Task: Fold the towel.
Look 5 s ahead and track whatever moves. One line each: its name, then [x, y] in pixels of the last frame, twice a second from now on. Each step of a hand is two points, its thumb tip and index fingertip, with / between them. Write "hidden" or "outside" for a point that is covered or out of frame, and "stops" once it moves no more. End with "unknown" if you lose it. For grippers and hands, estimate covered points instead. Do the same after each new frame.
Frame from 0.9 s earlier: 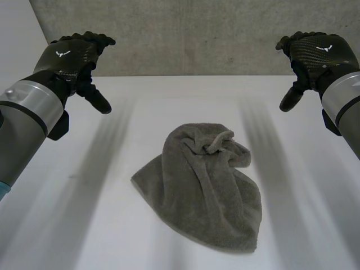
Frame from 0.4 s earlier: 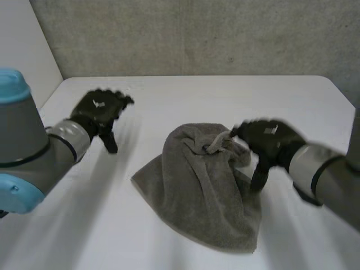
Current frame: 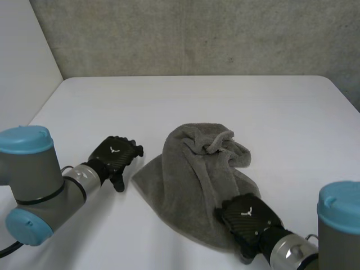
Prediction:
gray towel: [201, 185] [200, 182] [201, 177] [202, 171] [196, 134] [173, 47] [177, 141] [180, 143] [181, 144] [181, 144] [190, 149]
left robot hand: [120, 190]/[141, 154] [125, 192]/[143, 163] [137, 188]/[151, 165] [148, 184]/[158, 166] [138, 115]/[143, 99] [96, 29]/[100, 10] [109, 175]/[118, 159] [107, 172]/[115, 155] [97, 176]/[105, 161] [88, 179]/[95, 167] [76, 179]/[83, 167]
right robot hand: [246, 261]/[217, 217] [242, 237]/[230, 219] [250, 221]/[239, 203] [258, 205]/[248, 187] [261, 128]/[253, 111] [274, 34]/[268, 13] [263, 169]/[254, 154] [292, 178]/[286, 161] [297, 173]/[291, 159] [302, 168]/[296, 157] [323, 164]/[315, 153]

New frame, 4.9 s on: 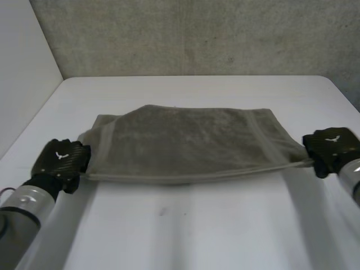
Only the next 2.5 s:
gray towel: [187, 146] [201, 160] [202, 159] [209, 158] [215, 158] [221, 157]
left robot hand: [78, 181]/[84, 169] [68, 170]/[76, 159] [107, 137]/[114, 129] [105, 144]/[116, 123] [103, 151]/[119, 116] [102, 159]/[122, 110]
right robot hand: [317, 167]/[309, 156] [348, 154]/[339, 141] [310, 136]/[303, 125] [319, 146]/[312, 134] [329, 156]/[321, 144] [338, 166]/[330, 154]

